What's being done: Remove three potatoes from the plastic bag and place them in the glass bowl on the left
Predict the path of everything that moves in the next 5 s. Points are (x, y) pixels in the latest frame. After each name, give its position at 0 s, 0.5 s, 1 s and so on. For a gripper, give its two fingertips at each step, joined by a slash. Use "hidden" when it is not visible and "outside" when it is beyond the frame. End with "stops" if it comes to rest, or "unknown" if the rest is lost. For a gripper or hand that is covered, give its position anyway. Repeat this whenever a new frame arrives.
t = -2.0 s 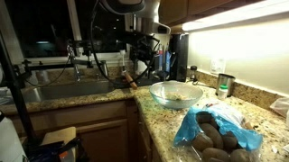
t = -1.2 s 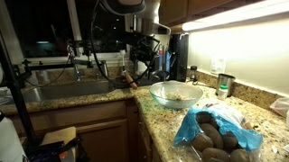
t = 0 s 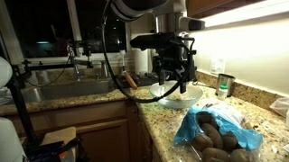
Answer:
gripper: (182, 91)/(163, 85) (199, 101)/(176, 93) (199, 101)/(177, 93) (207, 107)/(183, 96) (222, 119)/(195, 105) (230, 142)/(202, 121) (239, 153)/(209, 129) (237, 152)/(208, 129) outside/(207, 137) outside/(216, 144) outside/(214, 149)

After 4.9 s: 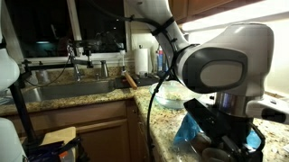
small brown potato: (215, 156) (215, 156) (214, 154) (214, 154) (213, 153) (212, 147) (210, 137) (209, 142) (207, 150) (206, 159) (206, 160)
blue and clear plastic bag: (217, 136) (217, 136) (216, 136) (216, 136) (216, 136) (218, 136) (222, 134) (222, 135) (218, 137) (215, 138) (218, 137)
gripper: outside/(215, 149) outside/(214, 146) (225, 160)/(215, 149) (225, 160)/(215, 149) (225, 160)/(214, 147) (224, 154)/(214, 143) (223, 141)/(212, 131) (223, 145)/(211, 135) (219, 160)/(208, 147) outside/(204, 148) (229, 158)/(206, 135)

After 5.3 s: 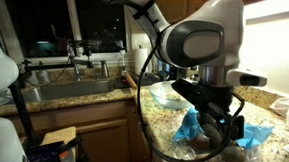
gripper: (226, 145)/(204, 125) (218, 149)/(199, 128) outside/(195, 137) outside/(197, 151) outside/(198, 153) (212, 158)/(191, 135) (210, 152)/(189, 131) (210, 160)/(189, 138) outside/(193, 148) outside/(196, 154) outside/(200, 157)

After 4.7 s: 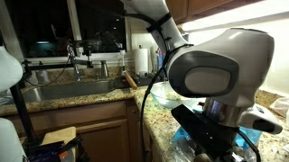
small brown potato: (205, 160) (205, 160) (205, 159) (205, 149) (205, 134) (200, 120) (197, 107) (195, 95) (190, 93) (185, 94) (179, 93)
gripper: outside/(198, 156) outside/(201, 157) outside/(200, 156) (213, 159)/(201, 146) (213, 141)/(201, 130) (208, 125)/(197, 117) (205, 110)/(195, 104) (203, 97)/(193, 93) (196, 96)/(187, 93) (191, 96)/(183, 93) (183, 95)/(175, 92)

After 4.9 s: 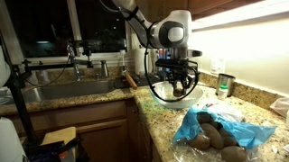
small brown potato: (179, 93) (178, 97) (178, 99) stops
gripper: (184, 94)/(176, 92) (183, 100)/(175, 98) (186, 104)/(178, 101) (189, 103)/(175, 98) (189, 95)/(174, 92) (188, 84)/(173, 81) (190, 80)/(174, 77) (196, 86)/(178, 82) (206, 101)/(186, 93) (215, 116)/(193, 104) (215, 117)/(193, 104)

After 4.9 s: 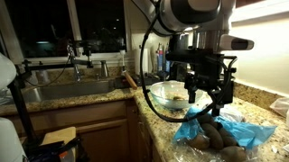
gripper: (215, 116)/(193, 104) (220, 124)/(197, 109) (227, 135)/(202, 118) (227, 145)/(205, 129) (224, 142)/(211, 132) (223, 140)/(207, 129) (216, 137)/(199, 121) (206, 137)/(192, 120) (198, 142)/(188, 124) (199, 150)/(190, 129) (202, 151)/(192, 130)

